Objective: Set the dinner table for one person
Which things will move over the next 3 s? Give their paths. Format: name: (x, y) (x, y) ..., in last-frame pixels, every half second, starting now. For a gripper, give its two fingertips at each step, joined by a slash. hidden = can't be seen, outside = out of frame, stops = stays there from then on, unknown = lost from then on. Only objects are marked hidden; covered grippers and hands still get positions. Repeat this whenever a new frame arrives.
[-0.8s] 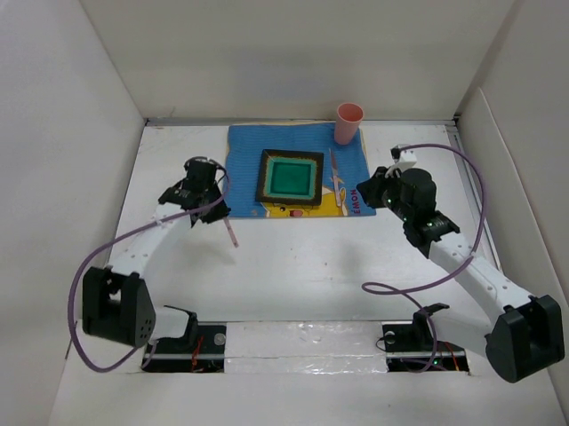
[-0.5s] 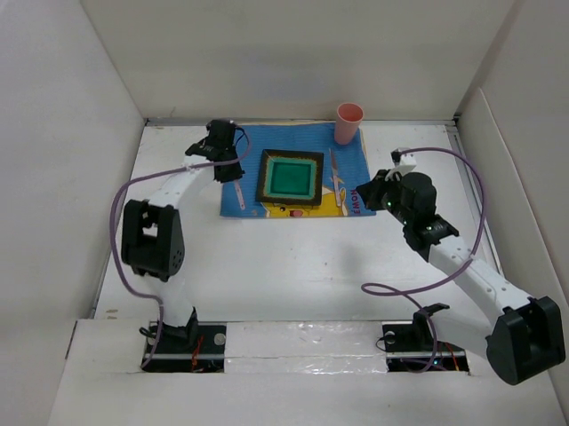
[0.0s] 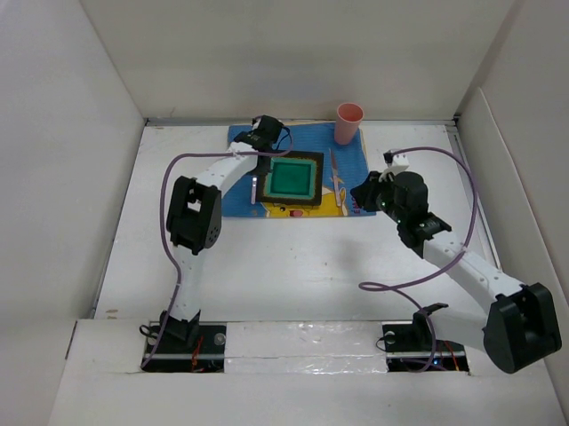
pink-handled fork: (255, 175) (245, 175) stops
robot's left gripper: (252, 173)/(256, 173) (240, 172)/(244, 172) (241, 175)/(244, 175) (242, 180)/(246, 180) (237, 175)/(246, 175) (205, 151)/(235, 145) (179, 198)/(210, 191)
robot's right gripper: (351, 190)/(354, 190) (349, 191)/(354, 191) (347, 192)/(352, 191) (347, 191)/(352, 191) (347, 192)/(350, 192) (366, 184)/(366, 184) (406, 178)/(425, 180)

